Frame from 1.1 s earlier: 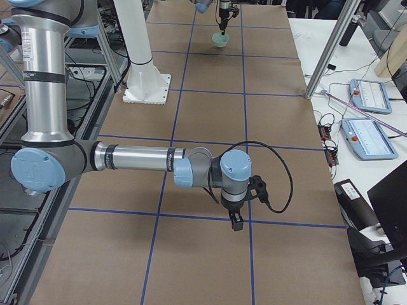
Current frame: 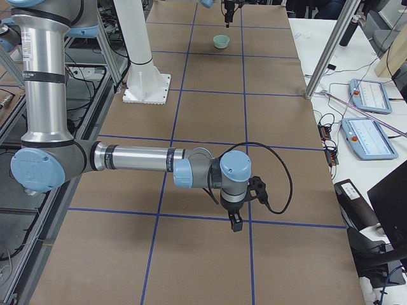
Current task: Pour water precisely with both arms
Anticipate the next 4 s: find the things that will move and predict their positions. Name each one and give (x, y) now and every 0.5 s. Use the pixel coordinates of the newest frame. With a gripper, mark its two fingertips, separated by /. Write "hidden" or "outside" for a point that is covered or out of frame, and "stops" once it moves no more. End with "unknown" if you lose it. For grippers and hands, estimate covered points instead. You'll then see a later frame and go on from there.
robot's left gripper: (230, 23)/(227, 28) (236, 1)/(232, 7) outside stops

